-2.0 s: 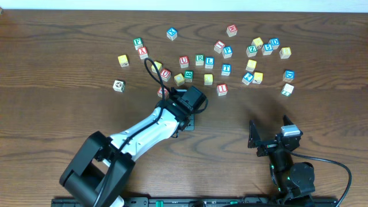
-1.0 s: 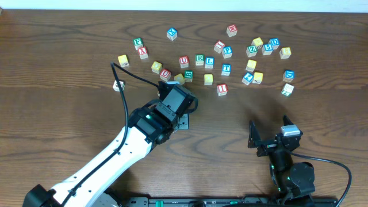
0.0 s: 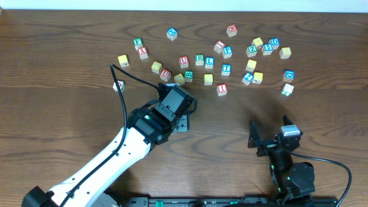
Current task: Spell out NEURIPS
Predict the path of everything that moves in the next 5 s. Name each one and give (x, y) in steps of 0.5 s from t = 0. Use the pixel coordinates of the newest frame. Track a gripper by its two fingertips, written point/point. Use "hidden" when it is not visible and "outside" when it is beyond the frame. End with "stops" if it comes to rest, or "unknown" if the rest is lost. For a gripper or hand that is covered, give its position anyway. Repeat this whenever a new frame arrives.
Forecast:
left gripper: (167, 120)/(181, 120) (165, 118)/(179, 119) (156, 106)/(170, 107) (150, 76)/(163, 78) (153, 72)/(166, 77) (156, 70)/(168, 76) (158, 70)/(170, 77) stops

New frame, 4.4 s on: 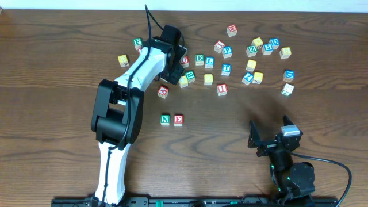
left gripper: (161, 72)/(172, 79) (160, 71)/(171, 78) (161, 72)/(170, 78) (161, 69)/(169, 74) (160, 63)/(169, 68) (167, 69)/(176, 73) (186, 92)/(195, 94) (196, 111)/(206, 113) (194, 120)/(203, 121) (189, 121)/(199, 122) (187, 121)/(197, 122)

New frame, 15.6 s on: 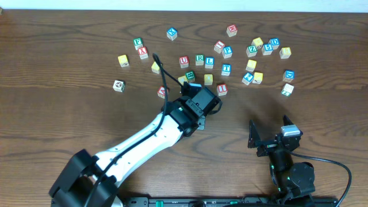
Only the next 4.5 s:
left gripper: (182, 118)/(195, 120) (183, 120)/(197, 121) (184, 120)/(198, 121) (183, 119)/(196, 120) (179, 106)/(192, 107) (182, 88)/(195, 90) (191, 74)/(204, 75) (196, 61)/(209, 63) (194, 56)/(207, 57) (192, 57)/(205, 58)

